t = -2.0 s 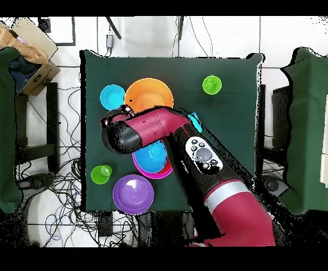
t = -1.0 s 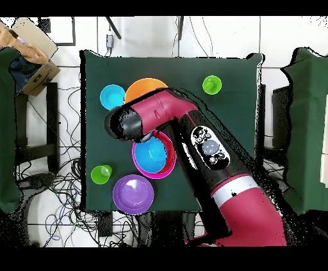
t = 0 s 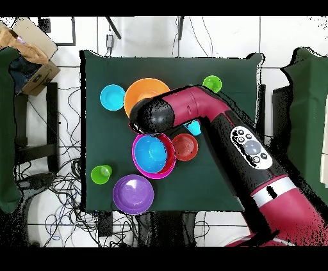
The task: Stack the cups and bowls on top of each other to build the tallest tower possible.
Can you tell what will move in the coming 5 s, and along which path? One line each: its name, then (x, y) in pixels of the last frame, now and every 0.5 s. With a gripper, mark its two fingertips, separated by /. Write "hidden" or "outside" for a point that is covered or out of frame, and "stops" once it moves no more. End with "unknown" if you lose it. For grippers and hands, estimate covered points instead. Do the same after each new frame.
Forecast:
large orange bowl: (149, 102) (149, 102) (149, 102) (149, 102) (149, 102) (149, 102) (149, 103) (142, 108) (126, 115) (128, 112) (124, 108)
small light blue bowl: (113, 98) (113, 98) (113, 98) (113, 98) (113, 98) (113, 98) (113, 98) (112, 97) (106, 94) (105, 93) (99, 89)
gripper: (140, 123)/(147, 115) (132, 124)/(139, 115) (132, 125)/(138, 116) (131, 126)/(137, 117) (129, 128)/(135, 120) (129, 129)/(134, 121) (127, 127)/(131, 118) (122, 131)/(124, 122) (117, 139)/(118, 131) (121, 136)/(122, 128) (127, 129)/(127, 127)

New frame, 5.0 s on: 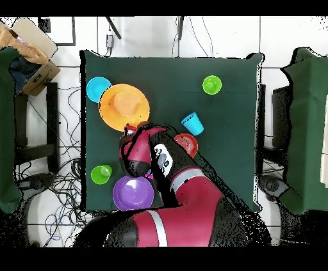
large orange bowl: (124, 108) (127, 102) (138, 98) (151, 95) (144, 86) (144, 82) (155, 83) (162, 85) (165, 86) (182, 81) (172, 82)
gripper: (127, 131)/(127, 128) (128, 124)/(128, 124) (132, 119)/(132, 119) (137, 114)/(137, 114) (127, 108)/(127, 108) (124, 102)/(124, 102) (138, 103)/(138, 103) (146, 105)/(146, 105) (151, 107)/(151, 107) (166, 102)/(166, 102) (167, 103)/(167, 103)

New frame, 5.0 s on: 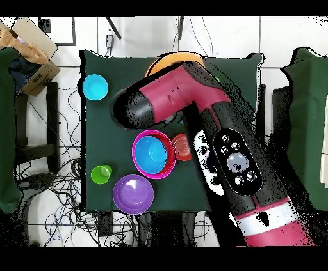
large orange bowl: (176, 82) (141, 82) (116, 85) (112, 80) (122, 77) (146, 76) (157, 78) (156, 78) (152, 78) (145, 77) (144, 77)
gripper: (170, 102)/(170, 102) (129, 104)/(129, 104) (102, 103)/(102, 103) (98, 99)/(98, 99) (116, 92)/(116, 92) (138, 92)/(138, 92) (146, 96)/(146, 96) (146, 96)/(146, 96) (140, 96)/(140, 96) (132, 94)/(132, 94) (133, 93)/(133, 93)

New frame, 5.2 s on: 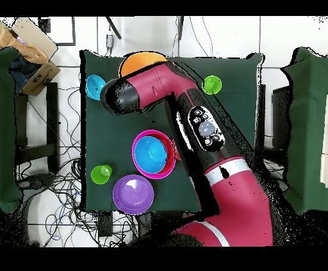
large orange bowl: (144, 77) (137, 76) (143, 75) (145, 66) (149, 61) (175, 63) (207, 70) (198, 76) (189, 77) (182, 82) (163, 89)
gripper: (134, 94)/(134, 94) (129, 93)/(129, 93) (131, 100)/(131, 100) (130, 89)/(130, 89) (131, 84)/(131, 84) (153, 86)/(153, 86) (180, 97)/(180, 97) (174, 106)/(174, 106) (169, 110)/(169, 110) (167, 114)/(167, 114) (152, 117)/(152, 117)

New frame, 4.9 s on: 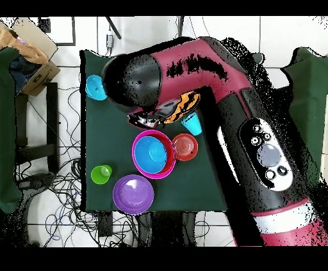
large orange bowl: (168, 88) (146, 92) (139, 94) (144, 93) (143, 89) (144, 84) (162, 73) (172, 66) (167, 58) (147, 62) (145, 73)
gripper: (158, 116)/(158, 116) (135, 119)/(135, 119) (129, 119)/(129, 119) (134, 119)/(134, 119) (133, 113)/(133, 113) (126, 110)/(126, 110) (145, 94)/(145, 94) (171, 91)/(171, 91) (156, 77)/(156, 77) (134, 88)/(134, 88) (131, 99)/(131, 99)

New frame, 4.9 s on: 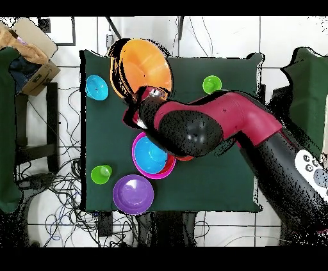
large orange bowl: (143, 71) (153, 81) (173, 89) (192, 110) (207, 132) (204, 146) (175, 162) (166, 172) (168, 171) (171, 172) (168, 173)
gripper: (130, 97)/(130, 97) (136, 108)/(136, 108) (163, 113)/(163, 113) (179, 133)/(179, 133) (197, 165)/(197, 165) (190, 175)/(190, 175) (164, 194)/(164, 194) (156, 203)/(156, 203) (160, 197)/(160, 197) stops

